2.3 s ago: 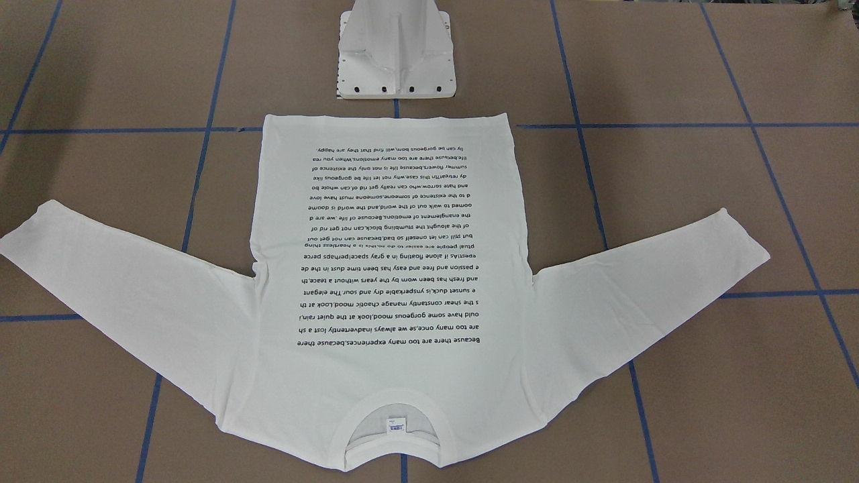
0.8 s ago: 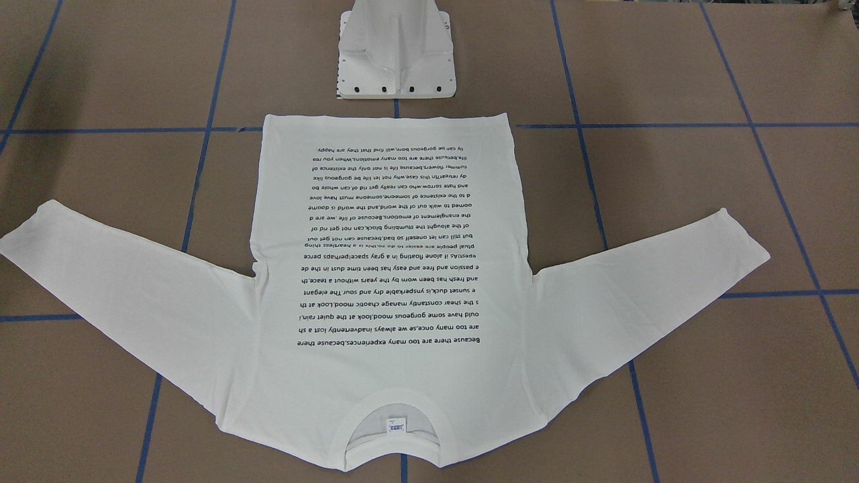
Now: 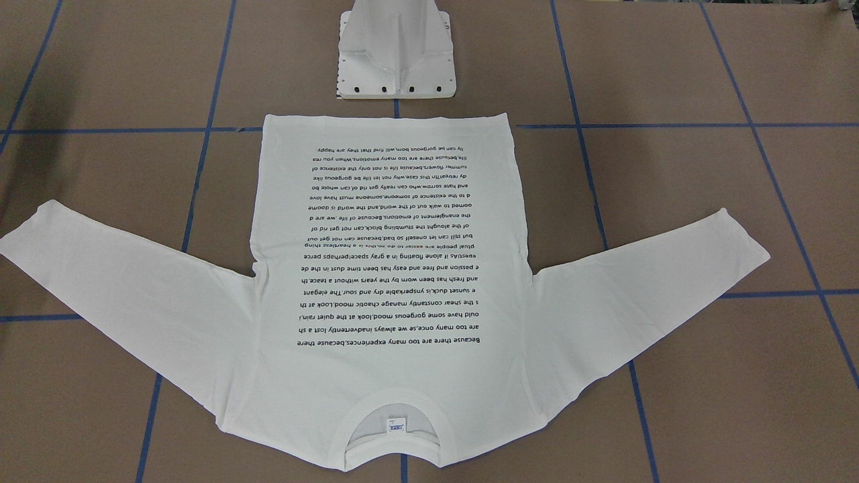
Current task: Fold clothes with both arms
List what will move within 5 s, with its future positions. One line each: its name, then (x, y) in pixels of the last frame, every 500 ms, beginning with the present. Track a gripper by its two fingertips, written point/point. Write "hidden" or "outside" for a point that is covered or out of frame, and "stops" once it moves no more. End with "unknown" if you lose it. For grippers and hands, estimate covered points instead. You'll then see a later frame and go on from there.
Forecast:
white long-sleeve shirt with black text: (389, 288) (389, 288) (389, 288) (389, 288) (389, 288) (389, 288) (391, 288) (393, 287) (409, 291) (425, 295) (429, 297)
robot's right gripper: outside (13, 243)/outside (29, 240)/outside (28, 241)/outside (23, 243)/outside (17, 245)/(16, 245) (13, 228)/(13, 228) (58, 232)/(57, 232) (232, 270)/(232, 270) (450, 302)/(449, 302) (498, 286)/(497, 286)

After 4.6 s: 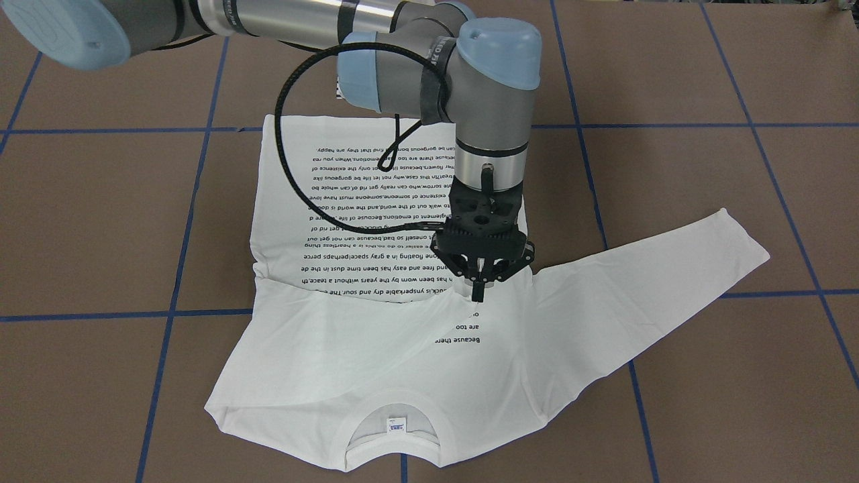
robot's left gripper: outside outside outside outside outside (856, 203)/(801, 175) (786, 223)/(741, 197) (752, 224)/(713, 197) (750, 225)/(713, 202) stops
robot's right gripper: (477, 298)/(476, 298) (501, 286)/(499, 286) (520, 302)/(470, 297) (495, 315)/(430, 306) (357, 292)/(287, 291) (144, 240)/(70, 256) (20, 207)/outside (5, 201)/outside stops

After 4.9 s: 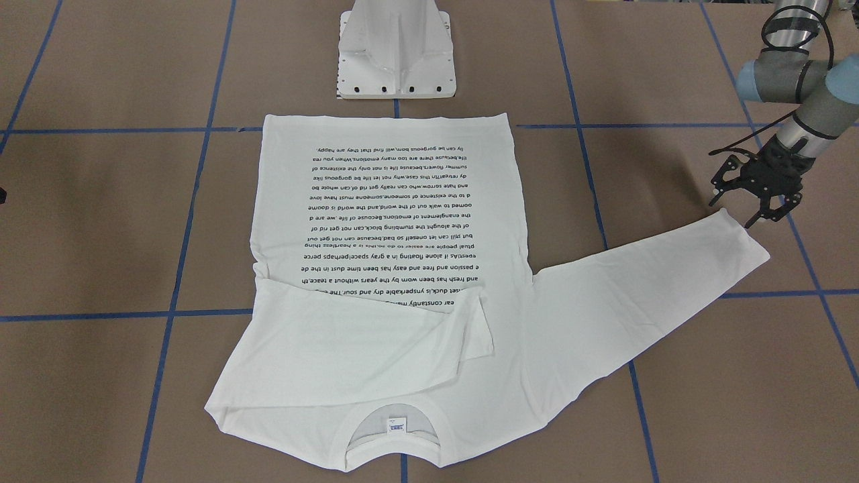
white long-sleeve shirt with black text: (429, 297) (429, 297) (428, 297) (426, 297) (425, 298) (411, 296) (394, 294) stops
robot's left gripper: (744, 226)/(712, 205) (742, 226)/(712, 208) (725, 220)/(723, 219) (717, 219)/(716, 218) (702, 236)/(701, 235) (632, 282)/(631, 281) (447, 293)/(446, 292) (331, 244)/(329, 244) (326, 242)/(307, 231) (401, 238)/(352, 208) (551, 262)/(497, 228)
robot's right gripper: (3, 201)/outside (3, 200)/outside (3, 200)/outside (3, 200)/outside (3, 200)/outside (3, 200)/outside (3, 200)/outside (1, 201)/outside (2, 202)/outside (93, 219)/(27, 236) (273, 256)/(214, 263)

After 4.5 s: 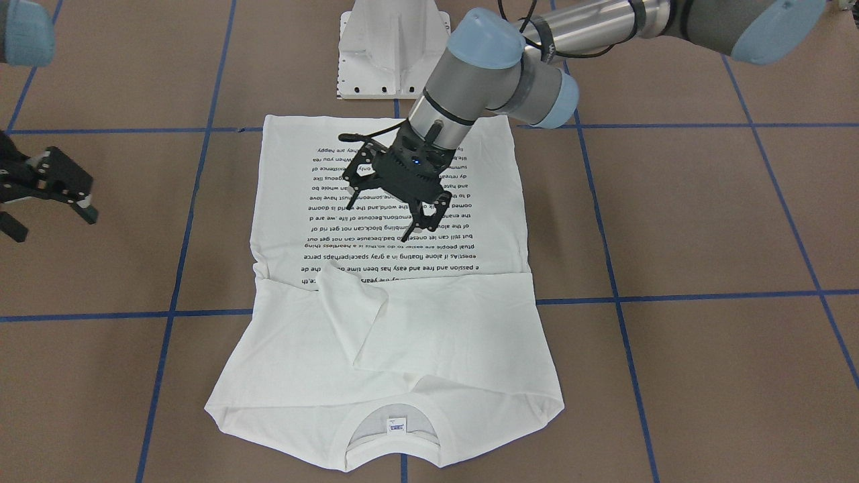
robot's left gripper: (402, 238)/(354, 208) (552, 262)/(499, 229) (674, 276)/(619, 237) (684, 272)/(629, 233) (685, 265)/(629, 226) (685, 264)/(628, 225) (683, 263)/(627, 225) (682, 263)/(626, 224) (683, 262)/(627, 224) (681, 260)/(625, 222) (687, 222)/(630, 189)
robot's right gripper: (95, 220)/(29, 236) (275, 256)/(215, 263) (372, 279)/(318, 277) (395, 299)/(346, 293) (391, 302)/(348, 296) (388, 301)/(351, 296) (371, 302)/(364, 301) (337, 312)/(336, 312) (285, 319)/(282, 320) (316, 322)/(270, 325) (301, 263)/(244, 270)

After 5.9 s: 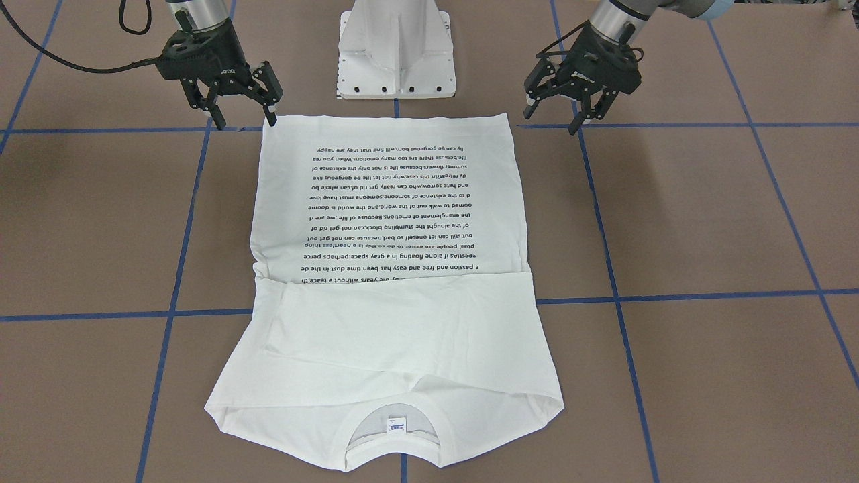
robot's left gripper: (571, 134)/(530, 119) (532, 132)/(494, 124) (519, 133)/(485, 127) (513, 125)/(481, 119) (508, 124)/(484, 121) (507, 123)/(484, 119) (496, 122)/(491, 121) (487, 109)/(486, 108) (478, 95)/(476, 95) stops
robot's right gripper: (273, 127)/(226, 131) (273, 120)/(227, 123) (274, 120)/(228, 123) (274, 119)/(228, 123) (274, 119)/(228, 122) (275, 119)/(229, 122) (275, 119)/(229, 122) (280, 116)/(235, 118) (282, 115)/(245, 116) (282, 120)/(249, 120) (285, 122)/(255, 122)

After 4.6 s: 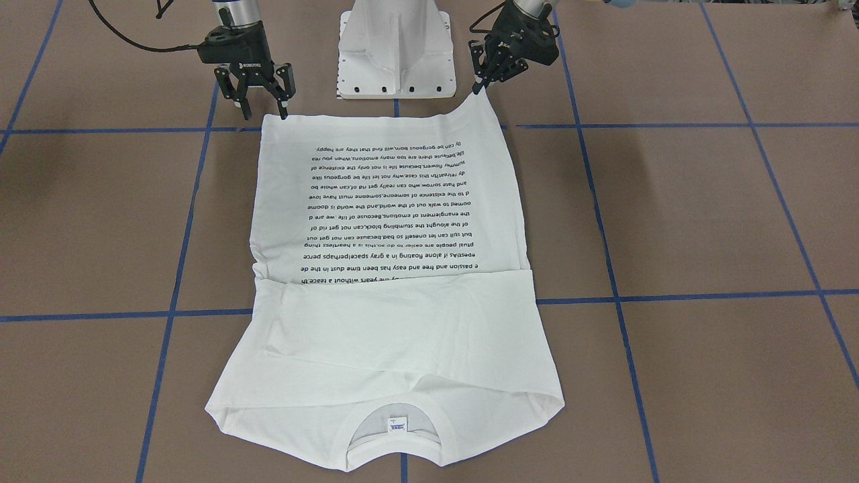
white long-sleeve shirt with black text: (388, 288) (388, 288) (388, 288) (388, 288) (388, 288) (388, 275) (389, 249) (389, 222) (390, 210) (393, 240) (395, 271)
robot's left gripper: (476, 94)/(475, 94) (476, 93)/(475, 93) (476, 93)/(475, 93) (476, 93)/(475, 93) (476, 93)/(475, 93) (476, 93)/(475, 93) (476, 91)/(475, 91) (482, 46)/(481, 45) (503, 1)/outside (517, 71)/(516, 71) (538, 180)/(537, 180)
robot's right gripper: (284, 120)/(251, 120) (286, 123)/(256, 123) (283, 127)/(257, 127) (282, 127)/(257, 127) (282, 126)/(260, 126) (280, 125)/(264, 125) (274, 122)/(273, 122) (259, 61)/(258, 61) (241, 32)/(239, 32) (243, 94)/(241, 94) (220, 191)/(218, 191)

